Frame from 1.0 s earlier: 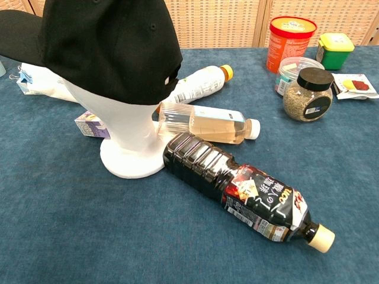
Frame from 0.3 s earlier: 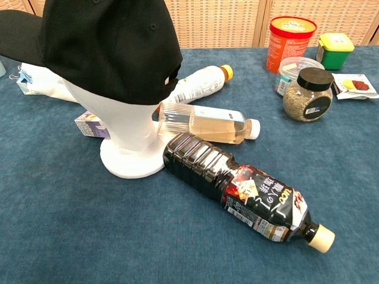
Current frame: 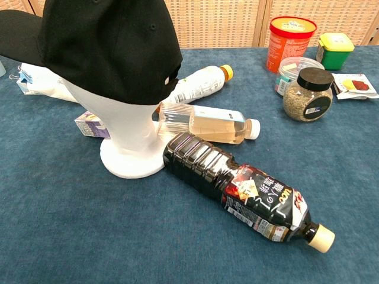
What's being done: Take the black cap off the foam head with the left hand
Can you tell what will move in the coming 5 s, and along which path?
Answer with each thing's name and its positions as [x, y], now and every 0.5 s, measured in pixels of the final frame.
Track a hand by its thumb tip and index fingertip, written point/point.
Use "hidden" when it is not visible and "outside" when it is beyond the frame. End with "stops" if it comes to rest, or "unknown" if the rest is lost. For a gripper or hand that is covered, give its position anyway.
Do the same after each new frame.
black baseball cap: [101, 45] [101, 45] [101, 45] [104, 42] [108, 33] [120, 20] [142, 9] [141, 1] [102, 2] [50, 7] [56, 8]
black five-fingered robot hand: outside outside outside [24, 24]/[35, 8] [25, 24]/[43, 13] outside outside outside outside [40, 28]/[39, 12] [41, 25]/[39, 11]

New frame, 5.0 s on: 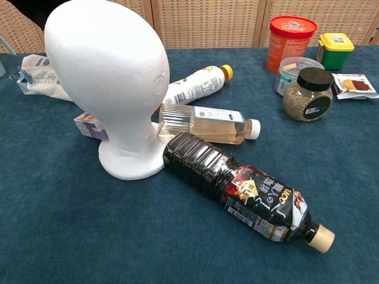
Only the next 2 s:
black baseball cap: [56, 8] [81, 46] [87, 67] [89, 76] [89, 76]
black five-fingered robot hand: [41, 25]/[39, 11] [21, 34]/[4, 16] outside outside outside

